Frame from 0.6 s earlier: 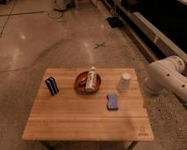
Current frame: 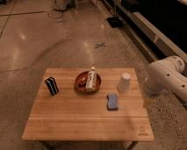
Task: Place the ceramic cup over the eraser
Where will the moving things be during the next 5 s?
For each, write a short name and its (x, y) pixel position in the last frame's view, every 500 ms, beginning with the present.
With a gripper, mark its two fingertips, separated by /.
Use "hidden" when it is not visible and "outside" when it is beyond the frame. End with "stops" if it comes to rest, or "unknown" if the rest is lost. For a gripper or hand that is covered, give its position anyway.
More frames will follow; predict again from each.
robot's right gripper: (143, 106)/(139, 89) (143, 106)/(139, 89) (143, 106)/(139, 89) (143, 106)/(139, 89) (139, 103)/(134, 87) (134, 92)/(128, 78) (130, 84)/(124, 71) (129, 80)/(124, 68) (128, 82)/(123, 70) (127, 83)/(122, 73) (124, 79)/(123, 76)

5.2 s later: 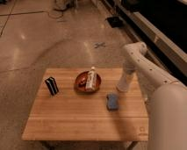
white ceramic cup: (124, 83) (115, 85) (107, 87) (93, 90) (82, 93) (80, 92) (79, 89) (73, 84) (63, 79) (53, 74) (50, 76)
robot's right gripper: (124, 78)/(123, 77) (119, 77)/(118, 76) (107, 80)/(106, 79) (90, 85)/(89, 84) (79, 87)/(78, 86) (80, 87)/(79, 86) (77, 84)/(76, 83) (71, 78)/(69, 77) (60, 73)/(59, 73) (50, 69)/(48, 69) (43, 70)/(42, 70)

